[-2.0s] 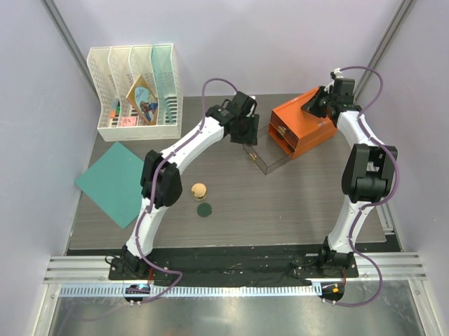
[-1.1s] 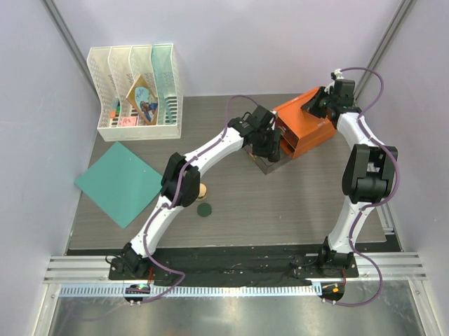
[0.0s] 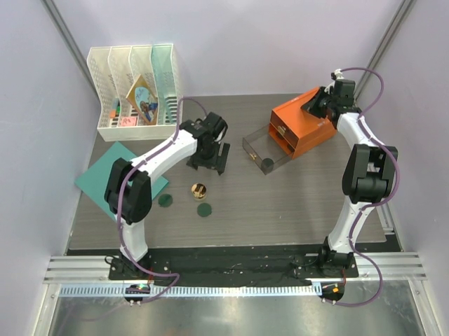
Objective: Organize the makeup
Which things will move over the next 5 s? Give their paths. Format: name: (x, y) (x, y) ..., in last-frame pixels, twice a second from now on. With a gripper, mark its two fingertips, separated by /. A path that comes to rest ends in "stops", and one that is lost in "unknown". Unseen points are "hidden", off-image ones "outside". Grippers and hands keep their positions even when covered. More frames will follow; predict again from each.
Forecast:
gold-lidded jar: (199, 191) (199, 191) (201, 192) (219, 158) (244, 148) (265, 146) (272, 147) (282, 148) stops
robot's left gripper: (199, 169)/(220, 173) (192, 187)/(213, 192) (196, 197)/(208, 200) (216, 163)/(229, 165) (245, 148)/(257, 148) (266, 147)/(278, 148) (273, 150)/(285, 150) (271, 146)/(290, 147) (228, 141)/(246, 145) (197, 196)/(216, 202) (200, 204)/(212, 208)

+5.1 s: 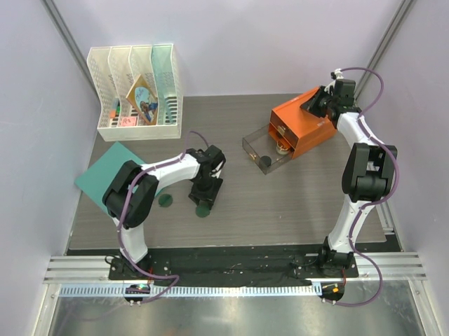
dark green round puff: (203, 209) (221, 187) (251, 162) (272, 151) (261, 152) stops
dark green round puff: (166, 200) (166, 200) hidden hidden hidden (166, 200) (166, 200) (166, 200) (166, 200) (207, 159) (257, 138)
robot's left gripper: (201, 205)/(211, 208) (213, 201)/(213, 201) (254, 154)/(254, 154) (275, 143)/(276, 143) (266, 141)/(281, 139) (203, 149)/(221, 146) (169, 194)/(184, 188) (164, 200)/(179, 193) (170, 199)/(170, 199) (203, 159)/(203, 159) (256, 137)/(256, 137)

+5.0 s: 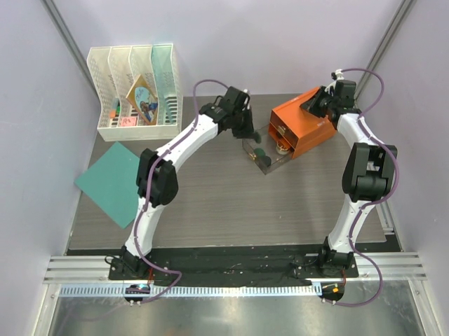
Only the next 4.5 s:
clear drawer with gold knob: (267, 149) (267, 149) (267, 149) (267, 149) (281, 142) (291, 137) stops
dark green round puff: (257, 137) (262, 150) (263, 151) (263, 151) hidden hidden hidden hidden hidden hidden
robot's left gripper: (256, 137)/(256, 137) (262, 140)/(269, 139) (249, 146)/(264, 142) (248, 158)/(248, 158) (264, 155)/(264, 155) (287, 152)/(288, 150) (278, 152)/(282, 149) (227, 151)/(240, 152) (194, 175)/(216, 180) (192, 169)/(213, 176)
robot's right gripper: (300, 113)/(300, 113) (300, 113)/(300, 113) (300, 113)/(300, 113) (300, 113)/(300, 113) (300, 113)/(300, 113) (300, 113)/(300, 113) (300, 112)/(300, 112) (302, 110)/(302, 110) (292, 120)/(293, 121) (290, 125)/(295, 127)

